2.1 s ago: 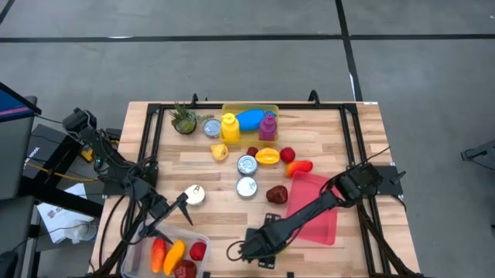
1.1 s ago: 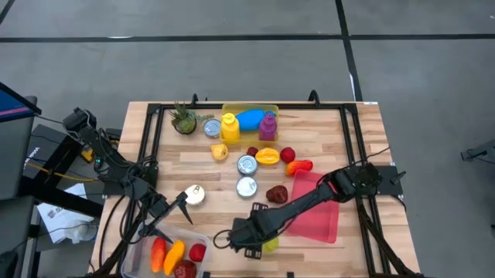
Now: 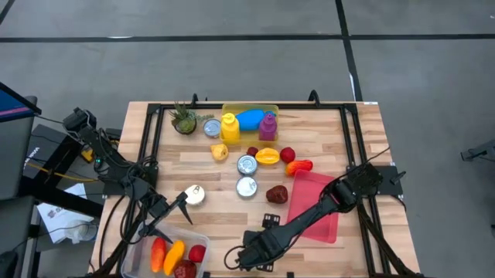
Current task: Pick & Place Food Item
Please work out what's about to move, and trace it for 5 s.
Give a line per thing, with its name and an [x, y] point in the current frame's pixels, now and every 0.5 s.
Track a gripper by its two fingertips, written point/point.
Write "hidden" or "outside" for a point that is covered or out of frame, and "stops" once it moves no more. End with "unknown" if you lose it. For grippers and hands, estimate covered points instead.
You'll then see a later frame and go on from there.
green toy pear: hidden hidden [239, 228] [213, 239] [189, 248] [176, 249] [168, 242] stops
robot's left gripper: [192, 226]/[173, 244] [192, 225]/[173, 244] [192, 225]/[173, 243] [194, 221]/[176, 241] [195, 211]/[180, 233] [193, 214]/[179, 233] [195, 211]/[181, 232] [196, 211]/[182, 232] [196, 211]/[182, 232] [196, 211]/[182, 232] [198, 206]/[186, 227]
robot's right gripper: [266, 251]/[269, 230] [265, 245]/[267, 230] [253, 233]/[257, 219] [208, 254]/[208, 235] [197, 249]/[194, 232] [199, 250]/[195, 227] [256, 222]/[257, 203] [274, 213]/[275, 191] [275, 206]/[276, 188] [271, 206]/[272, 194] [228, 221]/[229, 207]

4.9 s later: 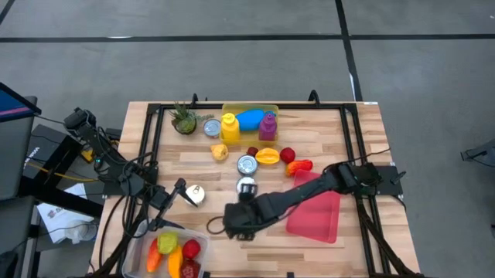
dark red-brown toy fruit: hidden hidden [193, 247] [186, 251] stops
robot's left gripper: [197, 207]/[185, 229] [198, 203]/[187, 225] [198, 204]/[188, 224] [198, 204]/[188, 224] [198, 204]/[188, 224] [198, 204]/[188, 225] [198, 206]/[187, 226] [198, 203]/[188, 224] [198, 200]/[189, 220] [199, 197]/[191, 217] [199, 195]/[193, 215]
robot's right gripper: [239, 215]/[240, 202] [198, 242]/[196, 226] [190, 255]/[185, 238] [194, 262]/[187, 236] [237, 223]/[238, 202] [246, 192]/[249, 175] [217, 204]/[218, 185] [185, 208]/[184, 182] [175, 224]/[168, 196] [195, 211]/[187, 183] [207, 186]/[196, 166]

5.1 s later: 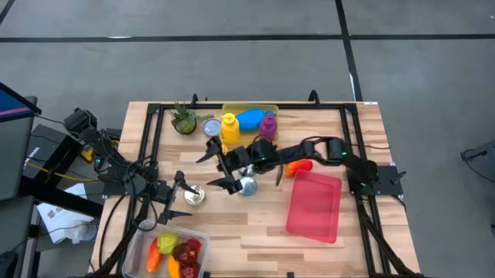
dark red-brown toy fruit: [184, 253] [184, 253] [184, 253] [184, 253] [184, 253] [184, 253] [184, 253] [184, 254] [184, 254] [182, 256] [174, 260]
yellow toy starfruit: hidden [268, 156] hidden [268, 156] [268, 156] [248, 180] [225, 211] [208, 231] [197, 243] [195, 247] [196, 253]
robot's right gripper: [207, 184]/[197, 163] [233, 157]/[241, 140] [257, 168]/[264, 154] [262, 170]/[265, 157] [267, 163]/[268, 161] [264, 167]/[264, 167] [233, 203]/[233, 203] [202, 248]/[202, 248] [198, 243]/[198, 243] [201, 244]/[201, 243] [205, 249]/[200, 234]

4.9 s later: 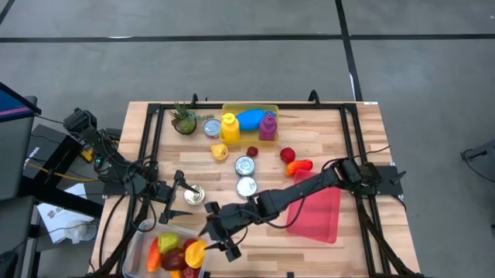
red toy apple: [288, 155] [288, 155] [288, 155] [288, 155] [288, 155] [288, 155] [288, 155] [288, 155] [277, 161] [260, 172] [242, 182]
robot's right gripper: [204, 249]/[200, 237] [231, 223]/[231, 208] [241, 200]/[242, 186] [188, 230]/[184, 212] [191, 235]/[187, 219] [238, 177]/[242, 165] [270, 157]/[276, 148] [281, 158]/[291, 144] [281, 162]/[291, 149] [277, 160]/[282, 152] [246, 179]/[248, 169]

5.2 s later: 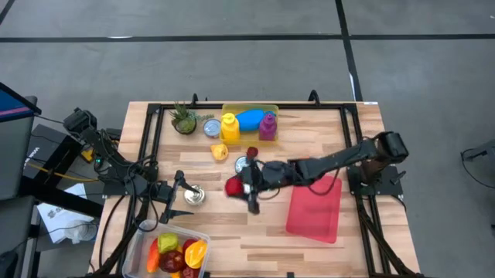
red toy apple: [235, 186] [205, 220] [198, 246] stops
robot's right gripper: [228, 195]/[228, 182] [194, 231]/[190, 218] [196, 257]/[190, 245] [199, 260]/[190, 240] [185, 258]/[178, 241] [168, 245]/[168, 245] [188, 224]/[188, 224] [227, 186]/[227, 186] [268, 157]/[268, 157] [304, 155]/[304, 155] [308, 157]/[313, 151]

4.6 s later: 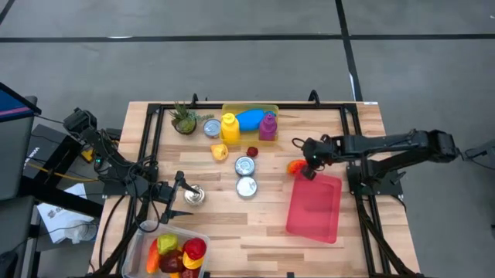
red-orange toy pepper: [301, 167] [301, 167] [301, 167] [299, 164] [288, 163] [273, 165] [251, 176] [207, 225] [190, 257] [190, 257] [184, 264]
robot's right gripper: [305, 158]/[306, 157] [308, 157]/[314, 149] [306, 163]/[315, 152] [302, 170]/[310, 157] [300, 169]/[305, 158] [292, 169]/[296, 160] [250, 182]/[250, 170] [203, 236]/[199, 222] [193, 260]/[186, 249] [199, 268]/[186, 248] [193, 262]/[182, 240]

